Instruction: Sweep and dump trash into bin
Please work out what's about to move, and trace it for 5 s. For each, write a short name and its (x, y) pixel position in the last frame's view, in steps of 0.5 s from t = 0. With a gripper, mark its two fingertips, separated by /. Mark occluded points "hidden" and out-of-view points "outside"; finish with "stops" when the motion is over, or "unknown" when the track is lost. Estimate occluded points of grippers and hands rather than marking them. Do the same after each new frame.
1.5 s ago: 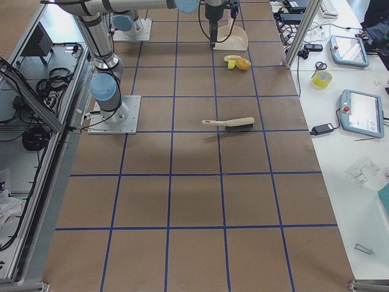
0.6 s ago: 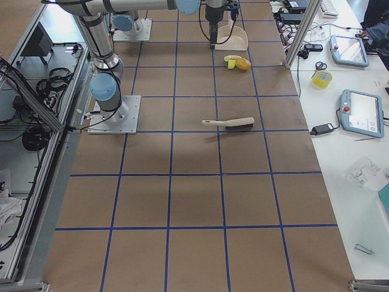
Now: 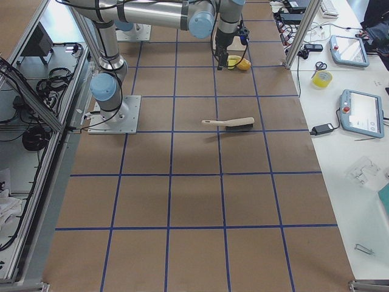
beige hand brush with black bristles: (231, 123) (231, 123) (231, 123) (231, 123) (231, 121) (231, 119) (231, 110) (232, 92) (232, 80) (231, 72) (231, 70)
robot's left gripper: outside outside outside/(216, 2) (234, 10)/(221, 10) (233, 14)/(221, 13) (234, 17)/(222, 16) (237, 18)/(225, 17) (236, 19)/(224, 18) (233, 20)/(227, 20) stops
robot's right gripper: (217, 56)/(219, 69) (214, 90)/(220, 102) (212, 112)/(218, 124) (209, 118)/(216, 130) (209, 122)/(214, 130) (210, 123)/(212, 127) (213, 112)/(214, 115) (215, 91)/(215, 94) (211, 76)/(211, 78) (214, 71)/(215, 74) (216, 69)/(216, 71)

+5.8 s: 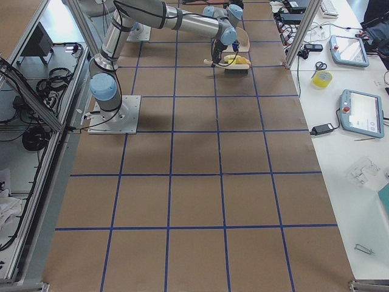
beige hand brush with black bristles: (229, 66) (228, 63) (228, 59) (228, 55) (228, 49) (227, 43) (226, 39) (225, 37) (225, 38) (231, 56) (237, 76)
yellow sponge piece: (231, 61) (231, 59) (230, 56) (230, 52) hidden hidden hidden (229, 44) (229, 47) hidden hidden
orange-brown potato-like lump: (243, 62) (243, 59) (244, 57) (244, 53) (243, 48) (241, 44) (240, 42) (239, 42) (239, 43) hidden hidden
pale yellow curved peel: (232, 58) (232, 56) (231, 53) (231, 49) (230, 44) (229, 40) (228, 38) (227, 40) (227, 41) hidden hidden
robot's right gripper: (212, 65)/(213, 67) (212, 62)/(212, 65) (210, 59)/(210, 61) (211, 53)/(211, 56) (211, 49)/(211, 52) (212, 43)/(211, 46) (209, 36)/(209, 39) (208, 38)/(208, 40) (207, 38)/(208, 40) (213, 48)/(213, 50) (218, 74)/(218, 77)

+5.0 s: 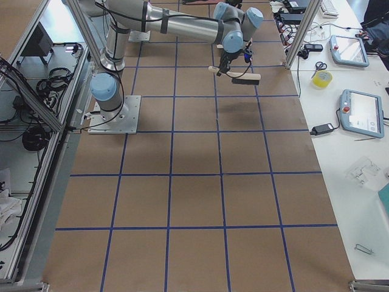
beige hand brush with black bristles: (238, 76) (240, 100) (238, 109) (236, 118) (234, 121) (233, 122) stops
beige dustpan: (231, 32) (229, 18) hidden hidden hidden hidden hidden hidden hidden hidden hidden
robot's left gripper: (231, 20)/(227, 20) (227, 7)/(223, 7) outside outside outside outside outside outside outside stops
robot's right gripper: (218, 74)/(218, 77) (220, 99)/(221, 102) (220, 113)/(220, 116) (217, 118)/(217, 122) (214, 119)/(214, 123) (213, 120)/(213, 124) (213, 120)/(213, 124) (213, 120)/(214, 125) (214, 119)/(215, 126) (222, 111)/(223, 120) (227, 85)/(229, 98)

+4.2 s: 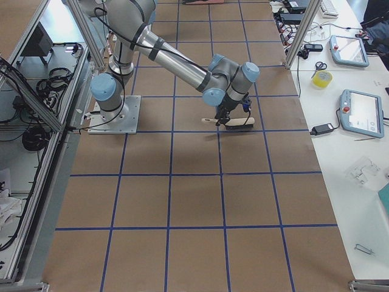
robot's right gripper: (216, 119)/(217, 126) (225, 102)/(227, 114) (226, 75)/(227, 88) (222, 43)/(222, 54) (216, 32)/(217, 43) (213, 30)/(213, 42) (209, 30)/(210, 42) stops

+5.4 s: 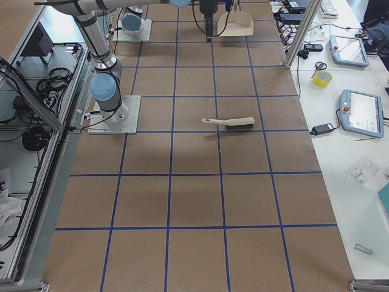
beige dustpan: (235, 22) (235, 27) (235, 32) (234, 34) stops
robot's left gripper: (238, 7)/(233, 7) (239, 15)/(235, 14) (238, 17)/(234, 17) (236, 19)/(232, 19) (237, 19)/(231, 18) (238, 14)/(230, 14) (232, 5)/(224, 6) outside outside outside outside

